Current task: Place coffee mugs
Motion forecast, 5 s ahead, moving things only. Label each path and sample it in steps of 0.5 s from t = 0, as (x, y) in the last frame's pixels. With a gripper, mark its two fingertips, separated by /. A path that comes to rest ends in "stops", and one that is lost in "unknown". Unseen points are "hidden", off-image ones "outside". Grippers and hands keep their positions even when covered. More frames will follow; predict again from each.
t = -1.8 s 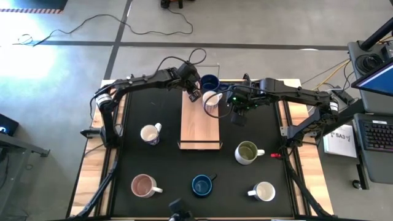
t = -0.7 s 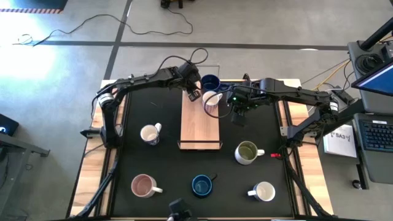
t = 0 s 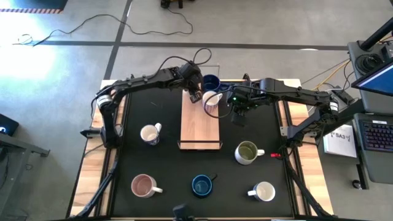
white mug with blue pattern: (150, 134) (150, 134) (150, 134) (150, 134) hidden hidden hidden hidden (159, 110) (162, 108) (162, 108)
left gripper: (185, 88)/(193, 85) (173, 94)/(182, 92) (161, 101)/(171, 99) (149, 129)/(159, 129) (149, 135)/(158, 136) (152, 135)/(157, 136) (155, 131)/(158, 131) (159, 118)/(162, 118) (163, 109)/(167, 107) (165, 108)/(169, 105) (161, 109)/(169, 106)
right gripper: (234, 117)/(241, 118) (236, 117)/(244, 119) (238, 118)/(246, 120) (241, 120)/(249, 122) stops

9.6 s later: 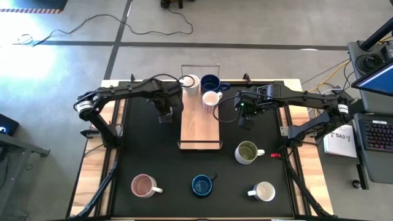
white mug with blue pattern: (165, 106) (169, 104) (174, 102) (181, 103) (187, 103) (191, 102) hidden hidden hidden hidden hidden
left gripper: (162, 104)/(166, 103) (167, 103)/(171, 101) (172, 101)/(176, 99) (179, 102)/(183, 99) (185, 101)/(189, 99) (189, 101)/(193, 99) (187, 103)/(191, 101) (185, 105)/(190, 103) (184, 105)/(189, 104) (184, 104)/(189, 103) (187, 101)/(192, 99)

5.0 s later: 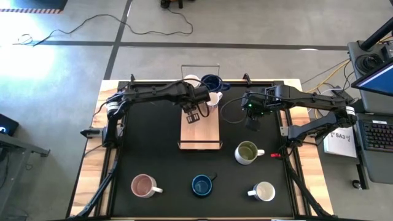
white mug with green interior: (247, 153) (247, 153) (247, 153) (247, 153) (247, 153) (247, 153) (247, 153) (247, 153) (246, 151) (244, 147) (235, 131)
left gripper: (187, 101)/(192, 99) (185, 101)/(193, 98) (180, 111)/(188, 110) (168, 129)/(177, 129) (153, 152)/(162, 151) (149, 161)/(161, 156) (150, 161)/(161, 157) (154, 163)/(163, 158) stops
right gripper: (248, 122)/(255, 124) (248, 122)/(255, 124) (250, 127)/(257, 129) (252, 132)/(259, 134) (253, 140)/(259, 142) (250, 147)/(255, 150) (246, 152)/(252, 155) (244, 152)/(251, 157) (243, 150)/(251, 155) (241, 145)/(251, 152) (231, 130)/(241, 135)

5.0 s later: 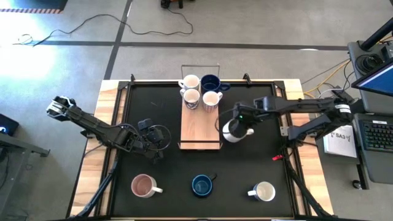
white mug with green interior: (235, 131) (226, 125) (221, 124) (215, 123) (213, 121) stops
right gripper: (231, 130)/(241, 135) (220, 125)/(230, 130) (215, 123)/(225, 128) (210, 121)/(220, 126) (207, 120)/(217, 124) (208, 120)/(217, 124) (211, 122)/(219, 127) stops

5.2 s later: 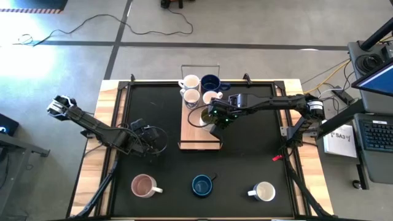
white mug with pink interior: (145, 186) (145, 186) (145, 186) (145, 186) (145, 186) (144, 185) (145, 183) (147, 179) (151, 160) (154, 147) (157, 146)
left gripper: (148, 161)/(158, 157) (148, 161)/(158, 157) (148, 164)/(158, 160) (153, 169)/(162, 164) (146, 186)/(155, 180) (143, 189)/(151, 184) (142, 189)/(151, 182) (143, 186)/(153, 179) (147, 166)/(157, 162) (149, 152)/(160, 151) (152, 151)/(163, 150)
right gripper: (212, 123)/(219, 127) (216, 125)/(223, 128) (225, 135)/(233, 138) (233, 140)/(240, 143) (237, 141)/(245, 143) stops

